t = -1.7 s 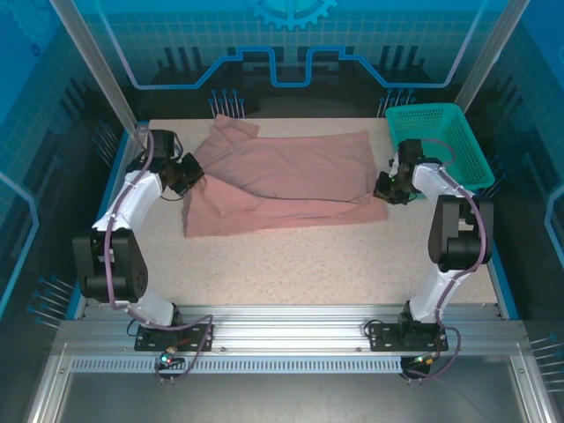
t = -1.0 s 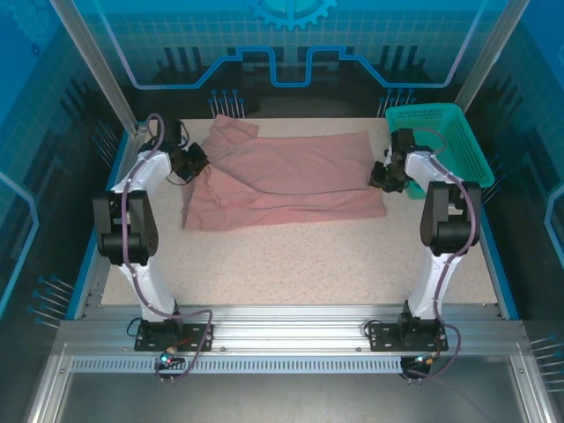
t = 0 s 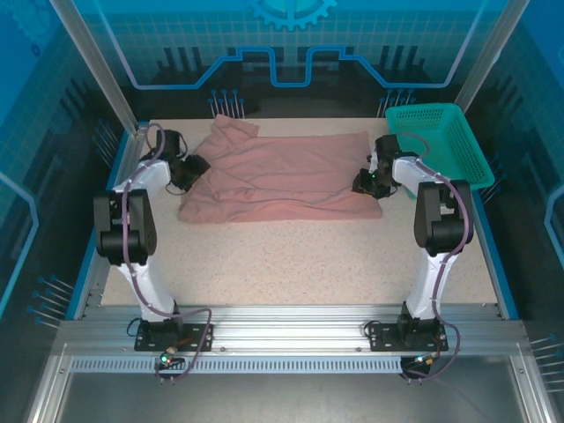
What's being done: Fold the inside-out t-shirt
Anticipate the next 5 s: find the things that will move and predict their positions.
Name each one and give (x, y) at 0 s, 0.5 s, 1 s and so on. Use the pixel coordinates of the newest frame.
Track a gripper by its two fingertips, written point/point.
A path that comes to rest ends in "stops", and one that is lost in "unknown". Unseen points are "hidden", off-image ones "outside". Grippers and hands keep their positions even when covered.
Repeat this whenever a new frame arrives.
robot's left gripper: (196, 181)/(206, 170) (215, 193)/(227, 184) (224, 192)/(226, 191) (232, 156)/(233, 156) (232, 151)/(243, 144) (202, 172)/(213, 164) (211, 166)/(220, 159) (211, 164)/(222, 155) (211, 197)/(221, 186) (202, 211)/(213, 200) (201, 207)/(213, 196)
robot's right gripper: (355, 191)/(364, 194) (355, 190)/(364, 193) (356, 191)/(364, 193) (356, 190)/(365, 193) (359, 186)/(369, 189) (356, 187)/(366, 190) (356, 187)/(366, 190) (356, 188)/(366, 190) (355, 199)/(364, 201) (374, 211)/(381, 212) (365, 204)/(374, 205)

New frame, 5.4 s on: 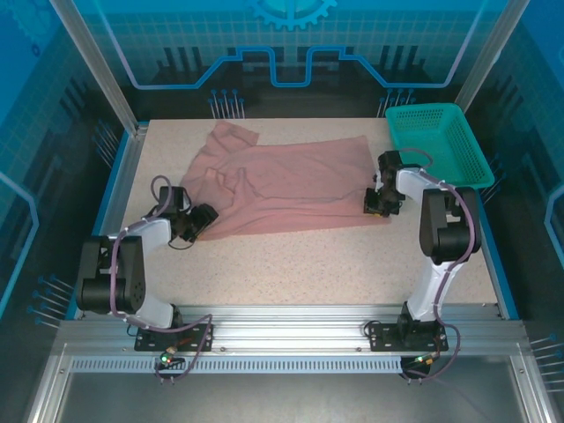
pink t-shirt: (280, 185) (285, 203) (284, 206) (284, 206) (284, 210) (285, 216) stops
robot's left gripper: (202, 230)/(214, 218) (201, 245)/(213, 233) (208, 220)/(220, 208) (218, 200)/(230, 189) (216, 201)/(228, 190) (212, 188)/(226, 177) (214, 144)/(230, 139) (217, 146)/(234, 144) (226, 148)/(235, 148) (229, 152)/(229, 152) (227, 142)/(227, 142)
robot's right gripper: (369, 214)/(374, 215) (381, 235)/(385, 236) (361, 203)/(370, 204) (360, 200)/(368, 202) (371, 208)/(379, 210) (371, 212)/(380, 214) (351, 191)/(365, 192) (350, 191)/(365, 192) (350, 194)/(364, 194) (349, 193)/(362, 194) (354, 170)/(369, 172)

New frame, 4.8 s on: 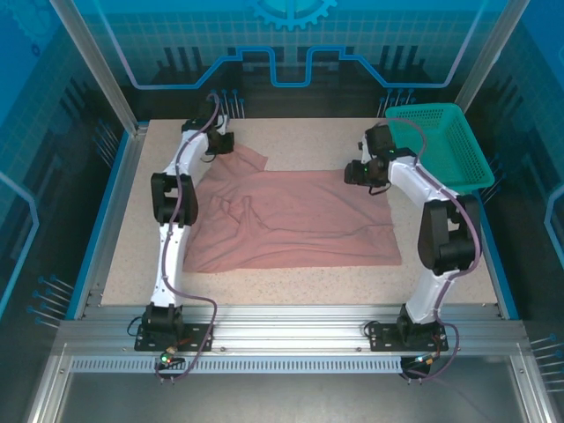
pink t-shirt: (285, 216) (285, 215) (285, 215) (285, 215) (285, 214) (283, 211) (284, 215) (285, 220) (287, 225) (288, 229) (288, 230)
robot's left gripper: (228, 150)/(228, 149) (227, 139)/(227, 139) (227, 139)/(227, 139) (227, 138)/(227, 138) (226, 137)/(226, 137) (220, 129)/(220, 129) (215, 149)/(216, 149) (205, 172)/(206, 172) (202, 191)/(203, 191) (202, 203)/(203, 203) (206, 223)/(206, 222)
robot's right gripper: (349, 179)/(363, 180) (365, 169)/(380, 172) (368, 171)/(381, 173) (371, 169)/(380, 171) (374, 169)/(376, 169) (373, 158)/(374, 158) (379, 168)/(380, 168) (386, 183)/(387, 183) (385, 198)/(386, 198) (388, 202)/(389, 203) (386, 212)/(396, 214)

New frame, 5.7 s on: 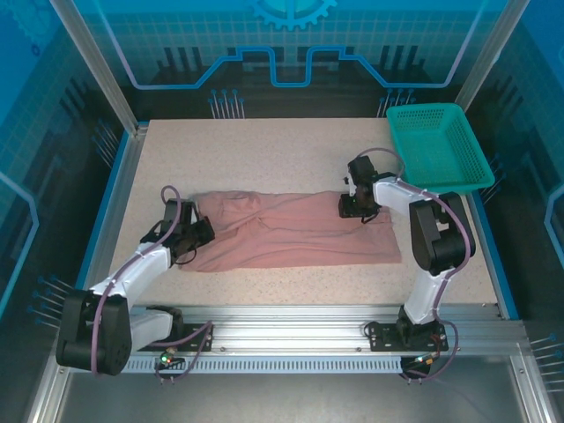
robot's left gripper: (209, 231)/(210, 231) (199, 232)/(215, 225) (218, 201)/(234, 194) (229, 198)/(240, 194) (220, 202)/(234, 197) (227, 204)/(236, 200) (233, 201)/(233, 201) (245, 228)/(249, 227) (217, 233)/(234, 229) (200, 240)/(215, 231) (211, 240)/(216, 237)
robot's right gripper: (344, 213)/(355, 213) (344, 213)/(355, 212) (343, 211)/(354, 210) (343, 211)/(354, 210) (343, 211)/(354, 210) (342, 211)/(353, 210) (342, 211)/(353, 210) (342, 210)/(354, 209) (306, 211)/(318, 207) (240, 232)/(254, 223) (249, 229)/(254, 226)

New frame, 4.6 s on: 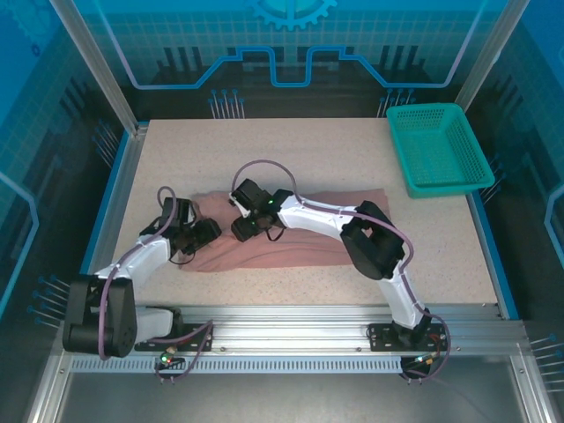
pink t-shirt: (288, 230) (288, 230) (288, 230) (288, 230) (288, 230) (288, 230) (288, 230) (288, 230) (288, 230) (288, 230) (299, 226)
robot's left gripper: (202, 241)/(216, 232) (213, 238)/(215, 237) (215, 232)/(215, 232) (204, 243)/(219, 237) (198, 218)/(211, 210) (202, 203)/(205, 202) (194, 200)/(203, 192) (206, 219)/(217, 210) (191, 220)/(205, 208) (213, 222)/(228, 212) (229, 222)/(244, 213)
robot's right gripper: (240, 232)/(253, 223) (251, 229)/(254, 227) (254, 228)/(256, 227) (256, 232)/(266, 229) (241, 218)/(248, 215) (253, 217)/(261, 215) (253, 215)/(261, 212) (248, 227)/(254, 224) (256, 231)/(265, 228) (324, 216)/(340, 216) (355, 212)/(369, 217)

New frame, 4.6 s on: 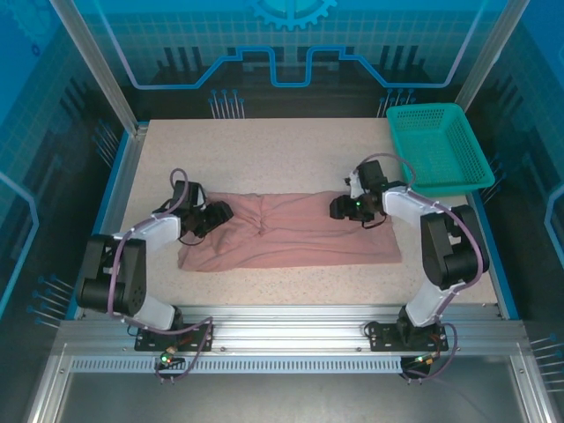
pink t-shirt: (288, 230) (301, 225) (301, 225) (301, 225) (303, 225) (307, 226) (310, 225) (285, 220) (253, 215) (235, 212) (239, 212)
robot's left gripper: (214, 225)/(230, 215) (234, 218)/(250, 210) (193, 209)/(218, 195) (197, 219)/(222, 207) (216, 219)/(239, 211) (236, 219)/(249, 216) (245, 216)/(245, 215) (218, 206)/(218, 206) (183, 197)/(184, 196) (168, 184)/(168, 183) (181, 180)/(181, 180)
robot's right gripper: (333, 214)/(348, 216) (361, 211)/(375, 217) (333, 201)/(352, 202) (328, 201)/(348, 201) (327, 204)/(347, 204) (327, 207)/(346, 208) (327, 207)/(346, 208) (335, 205)/(355, 206) (334, 197)/(353, 199) (297, 203)/(312, 202) (295, 206)/(308, 205)

